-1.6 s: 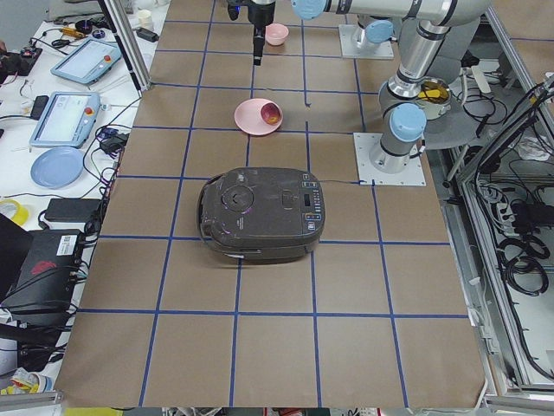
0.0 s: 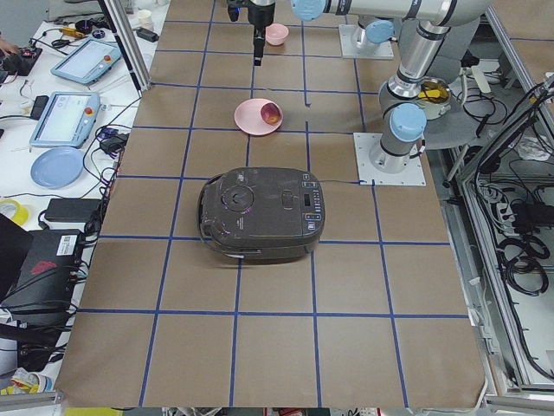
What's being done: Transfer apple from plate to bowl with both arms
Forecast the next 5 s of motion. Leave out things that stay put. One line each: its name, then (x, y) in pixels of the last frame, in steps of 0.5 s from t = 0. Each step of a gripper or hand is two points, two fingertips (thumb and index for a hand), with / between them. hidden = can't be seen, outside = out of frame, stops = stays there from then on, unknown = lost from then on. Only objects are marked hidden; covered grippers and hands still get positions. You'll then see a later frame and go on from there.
left gripper: (257, 66)/(258, 60) (257, 66)/(258, 60) (258, 66)/(258, 61) (259, 68)/(260, 62) (266, 82)/(265, 74) (272, 104)/(271, 96) (273, 111)/(270, 102) (274, 117)/(270, 107) stops

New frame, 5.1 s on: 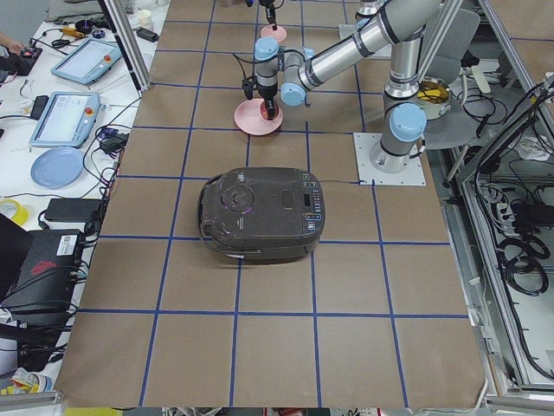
red apple: (269, 109) (264, 105) (262, 98) (266, 86) (270, 74) (272, 67) stops
small pink bowl: (274, 35) (274, 55) (274, 69) stops
left gripper: (271, 118)/(269, 107) (265, 113)/(264, 102) (262, 106)/(261, 95) (265, 94)/(265, 84) (269, 82)/(270, 72) (271, 75)/(272, 65) (272, 74)/(273, 65) (273, 73)/(273, 64) (272, 71)/(272, 62) (264, 76)/(265, 68) (254, 86)/(255, 78)
right gripper: (275, 30)/(274, 26) (272, 50)/(271, 45) (270, 63)/(269, 58) outside outside outside outside outside outside outside outside
person's hand: (18, 49)/(24, 49) (18, 49)/(24, 49) (18, 49)/(24, 49) (18, 49)/(24, 49) (18, 49)/(24, 49) (19, 48)/(25, 48) (21, 46)/(27, 46) (23, 44)/(30, 45) (25, 40)/(32, 40) (25, 41)/(32, 40) (21, 46)/(28, 46)

